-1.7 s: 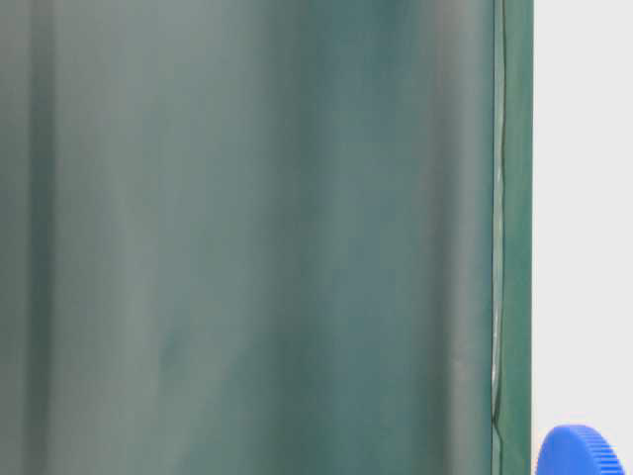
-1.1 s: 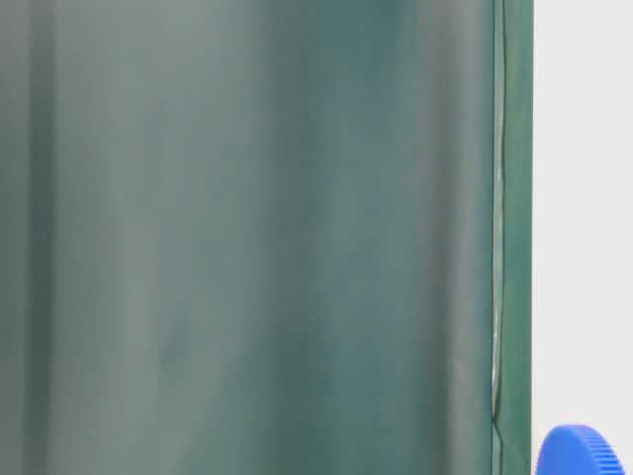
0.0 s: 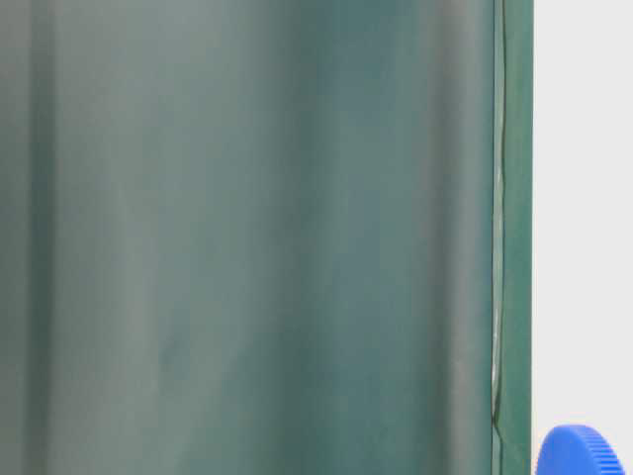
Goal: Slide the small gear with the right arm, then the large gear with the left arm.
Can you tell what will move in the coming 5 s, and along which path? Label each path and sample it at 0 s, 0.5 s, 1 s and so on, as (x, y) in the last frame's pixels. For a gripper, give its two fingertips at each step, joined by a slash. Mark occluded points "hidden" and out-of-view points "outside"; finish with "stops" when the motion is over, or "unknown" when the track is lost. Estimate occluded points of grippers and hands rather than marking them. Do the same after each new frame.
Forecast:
small blue gear: hidden hidden hidden (596, 10) (594, 212) (591, 372) (590, 382) (590, 382) (585, 250) hidden hidden
large blue gear: (579, 457) (579, 457) (579, 457) (579, 457) (579, 457) (572, 468) stops
right gripper: outside outside outside outside (568, 216)/(564, 222) (561, 370)/(557, 377) (561, 382)/(557, 389) (561, 382)/(557, 389) (554, 246)/(550, 252) outside outside

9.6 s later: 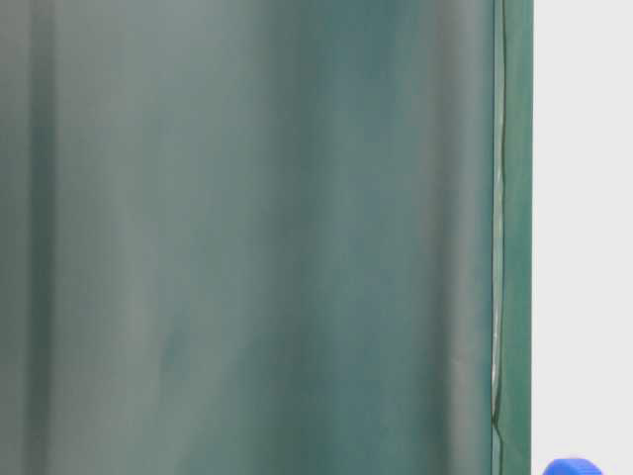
large blue gear: (572, 470) (572, 471) (572, 470) (574, 462) (580, 444) (578, 235) (586, 79) (585, 73) (586, 88) (584, 215) (579, 405)
left gripper: outside outside outside outside outside (544, 229)/(546, 237) (553, 67)/(555, 75) (553, 59)/(556, 67) (555, 76)/(557, 84) (552, 208)/(554, 216) (547, 428)/(550, 434)

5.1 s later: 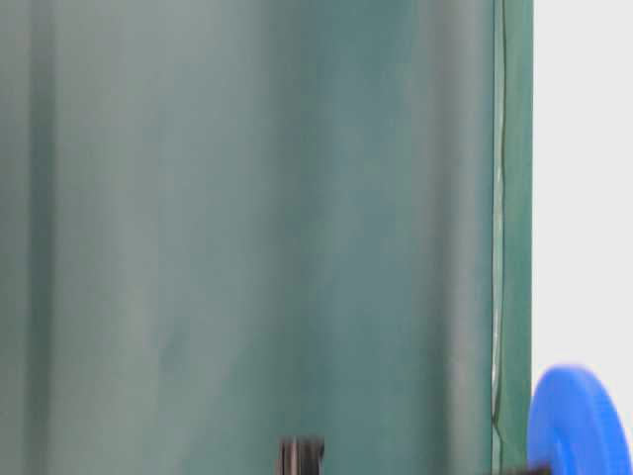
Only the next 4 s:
large blue gear: (579, 437) (572, 454) stops

